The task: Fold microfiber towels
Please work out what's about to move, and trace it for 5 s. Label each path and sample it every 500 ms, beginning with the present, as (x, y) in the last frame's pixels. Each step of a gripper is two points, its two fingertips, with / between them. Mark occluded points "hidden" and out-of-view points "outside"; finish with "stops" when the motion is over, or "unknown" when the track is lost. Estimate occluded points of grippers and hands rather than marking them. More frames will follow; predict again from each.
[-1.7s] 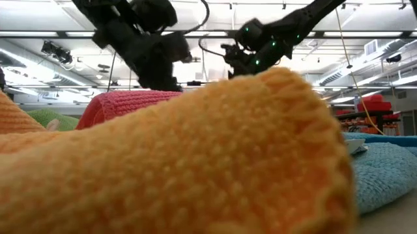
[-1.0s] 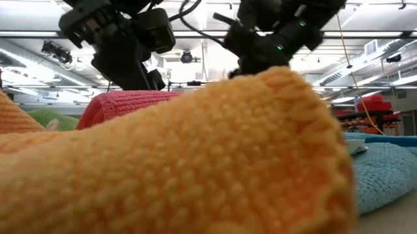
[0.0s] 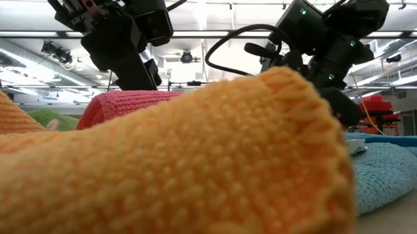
blue microfiber towel: (371, 140) (305, 116) (239, 91) (226, 87) (228, 89) (228, 89) (227, 89) (224, 94) (218, 101) hidden hidden
robot's left gripper: (156, 103)/(146, 89) (163, 104)/(156, 91) (163, 70)/(157, 56) (154, 102)/(152, 97) (167, 117)/(173, 119) (179, 117)/(188, 122) (180, 114)/(188, 121) (193, 96)/(194, 95) (204, 68)/(204, 67) (156, 110)/(157, 109) (107, 133)/(107, 133)
robot's right gripper: (276, 156)/(266, 151) (242, 106)/(242, 106) (226, 36)/(226, 36) (225, 47)/(225, 47) (224, 45)/(224, 45) (224, 44)/(224, 44) (225, 42)/(225, 43) (241, 52)/(241, 53) (245, 59)/(242, 62) (235, 102)/(232, 105) (248, 86)/(237, 93)

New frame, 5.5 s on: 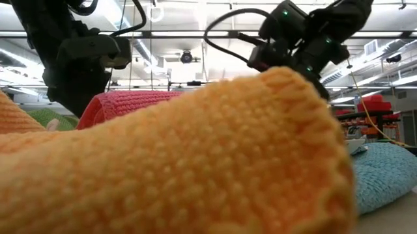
robot's left gripper: (103, 134)/(106, 133) (114, 129)/(119, 127) (120, 115)/(124, 113) (142, 105)/(149, 103) (168, 121)/(176, 124) (171, 131)/(180, 137) (167, 137)/(168, 138) (127, 130)/(127, 131) (106, 130)/(107, 132) (90, 112)/(90, 121) (87, 110)/(86, 120)
robot's right gripper: (254, 131)/(247, 129) (257, 137)/(250, 134) (255, 143)/(251, 141) (254, 149)/(253, 148) (254, 149)/(252, 148) (253, 148)/(252, 148) (253, 148)/(251, 147) (253, 148)/(251, 147) (253, 148)/(251, 147) (244, 140)/(243, 140) (241, 138)/(241, 138)

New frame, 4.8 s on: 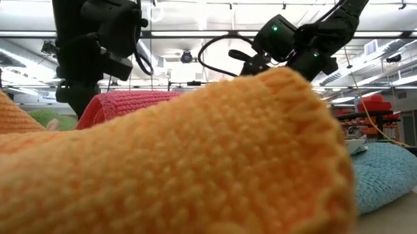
robot's left gripper: (85, 110)/(84, 119) (88, 113)/(85, 127) (80, 112)/(67, 125) (107, 87)/(95, 97) (134, 93)/(131, 108) (144, 137)/(143, 149) (140, 139)/(141, 150) (143, 143)/(142, 153) (143, 143)/(142, 153) (145, 129)/(141, 142) (151, 130)/(150, 141)
robot's right gripper: (240, 137)/(240, 137) (241, 138)/(241, 138) (241, 138)/(241, 138) (241, 138)/(241, 138) (241, 137)/(241, 138) (241, 136)/(241, 137) (229, 118)/(228, 119) (221, 142)/(221, 138) (224, 152)/(224, 150) (206, 61)/(206, 62) (214, 116)/(216, 118)

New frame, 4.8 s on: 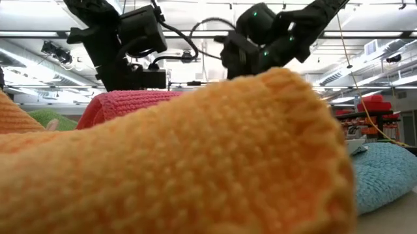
robot's left gripper: (149, 130)/(147, 142) (160, 136)/(161, 146) (142, 138)/(145, 153) (143, 138)/(143, 154) (142, 139)/(142, 155) (138, 139)/(138, 155) (139, 139)/(139, 155) (149, 139)/(151, 154) (145, 139)/(146, 154) stops
robot's right gripper: (213, 106)/(213, 107) (225, 120)/(229, 125) (229, 116)/(226, 118) (198, 141)/(201, 139) (186, 135)/(190, 134) (216, 147)/(218, 146) (203, 149)/(206, 148) (199, 144)/(199, 144) (192, 139)/(193, 138) (196, 146)/(198, 138) (206, 153)/(207, 143)

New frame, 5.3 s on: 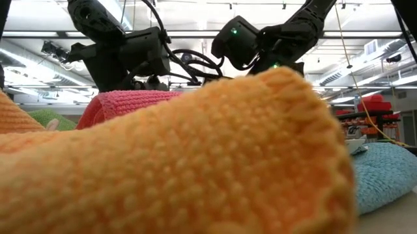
green microfiber towel: (49, 124) (49, 124) (49, 124) (49, 124) (45, 122) (40, 121) stops
robot's left gripper: (145, 139)/(145, 154) (145, 139)/(145, 154) (145, 138)/(145, 154) (145, 138)/(146, 154) (143, 138)/(135, 157) (142, 138)/(129, 160) (135, 139)/(119, 161) (135, 137)/(119, 159) (139, 136)/(124, 158) stops
robot's right gripper: (208, 152)/(208, 139) (200, 143)/(199, 130) (205, 149)/(204, 143) (209, 124)/(209, 124) (230, 111)/(229, 111) (224, 117)/(222, 118) (263, 123)/(250, 129) (192, 117)/(189, 116) (181, 129)/(179, 130) (182, 139)/(181, 138) (185, 127)/(184, 126)

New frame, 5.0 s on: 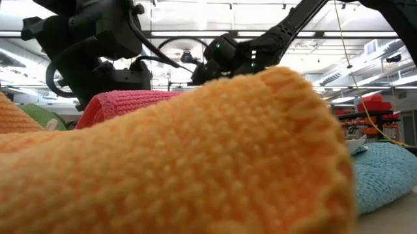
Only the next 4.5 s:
green microfiber towel: (38, 121) (41, 122) (41, 122) (41, 122) (41, 122) (41, 122) (43, 124) (46, 125) stops
robot's left gripper: (136, 136)/(124, 157) (137, 136)/(127, 156) (138, 136)/(128, 156) (137, 136)/(127, 156) (135, 136)/(125, 156) (134, 136)/(123, 156) (129, 128)/(115, 148) (128, 124)/(114, 142) (137, 137)/(131, 152) (132, 141)/(126, 157)
robot's right gripper: (185, 127)/(184, 126) (189, 124)/(188, 124) (182, 142)/(180, 142) (186, 145)/(185, 145) (198, 139)/(198, 139) (202, 116)/(201, 116) (233, 106)/(233, 106) (241, 124)/(240, 124) (268, 123)/(260, 126) (262, 147)/(259, 143)

